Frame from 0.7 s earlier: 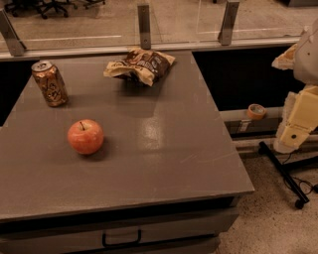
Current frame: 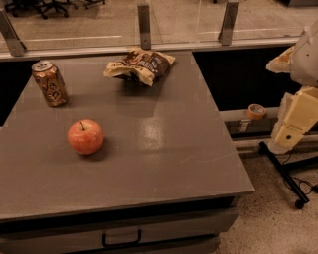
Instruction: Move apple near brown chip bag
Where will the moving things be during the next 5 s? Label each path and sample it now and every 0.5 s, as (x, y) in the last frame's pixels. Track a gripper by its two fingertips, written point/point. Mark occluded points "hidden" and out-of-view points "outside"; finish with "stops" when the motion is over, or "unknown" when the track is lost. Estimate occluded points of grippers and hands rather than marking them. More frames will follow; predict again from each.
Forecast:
robot gripper: (274, 149)/(267, 67) (241, 157)/(234, 77) (204, 168)/(206, 89) (185, 172)/(195, 95) (166, 173)/(183, 99) (145, 172)/(166, 100) (119, 173)/(144, 104) (98, 174)/(128, 106) (83, 169)/(112, 108) (74, 158)/(96, 115) (72, 151)/(88, 120)

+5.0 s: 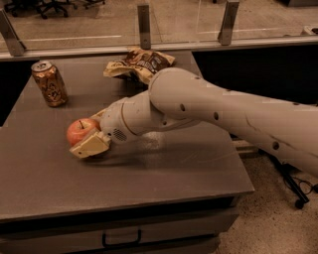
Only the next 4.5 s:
red apple: (84, 135) (102, 112) (118, 95) (131, 87) (138, 89) (139, 89) (141, 89) (143, 89) (148, 91) (148, 92)
brown chip bag: (141, 66) (141, 66) (142, 66) (143, 65) (147, 64) (148, 65) (148, 65) (150, 65) (155, 66) (155, 66)
robot gripper: (72, 151)/(88, 120) (90, 126)/(106, 98) (107, 108)/(122, 84) (119, 99)/(134, 76) (127, 98)/(141, 77) (129, 101)/(146, 74) (131, 105)/(150, 71) (135, 108)/(155, 69) (141, 111)/(161, 67) (146, 110)/(168, 65)

